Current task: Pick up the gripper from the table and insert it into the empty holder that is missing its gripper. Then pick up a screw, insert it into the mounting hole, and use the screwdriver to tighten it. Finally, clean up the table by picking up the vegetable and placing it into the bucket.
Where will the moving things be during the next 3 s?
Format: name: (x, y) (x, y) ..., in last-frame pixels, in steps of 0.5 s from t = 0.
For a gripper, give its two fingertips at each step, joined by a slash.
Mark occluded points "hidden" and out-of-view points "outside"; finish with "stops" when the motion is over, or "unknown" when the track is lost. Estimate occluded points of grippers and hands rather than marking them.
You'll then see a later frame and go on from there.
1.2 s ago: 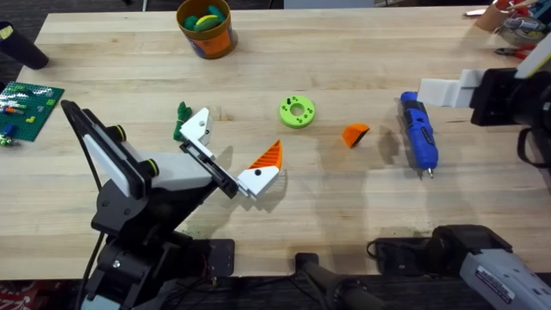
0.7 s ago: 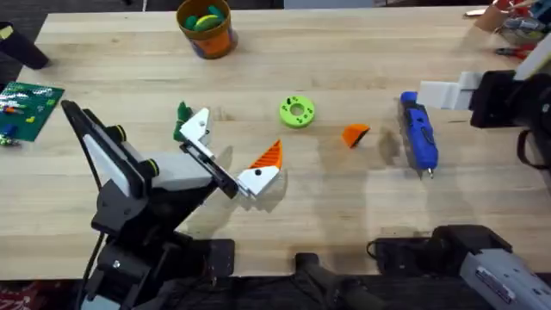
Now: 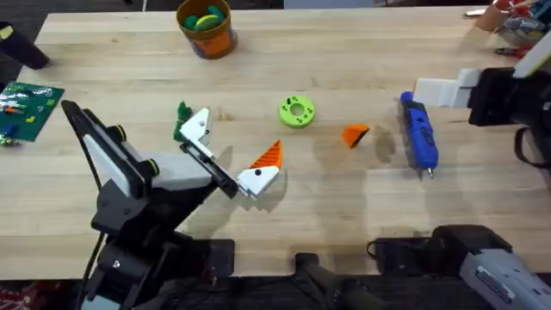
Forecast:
orange gripper finger piece: (355, 134) (355, 134) hidden hidden hidden hidden (300, 105)
left gripper: (208, 108)/(280, 139) (208, 108)/(280, 139) (208, 108)/(280, 139) (208, 108)/(280, 139) (212, 110)/(283, 144) (218, 112)/(287, 152) (225, 114)/(292, 159)
right gripper: (416, 88)/(414, 97) (375, 107)/(375, 116) (352, 130)/(354, 139) (347, 136)/(350, 144) (337, 129)/(340, 136) (321, 117)/(323, 124) (305, 105)/(307, 112)

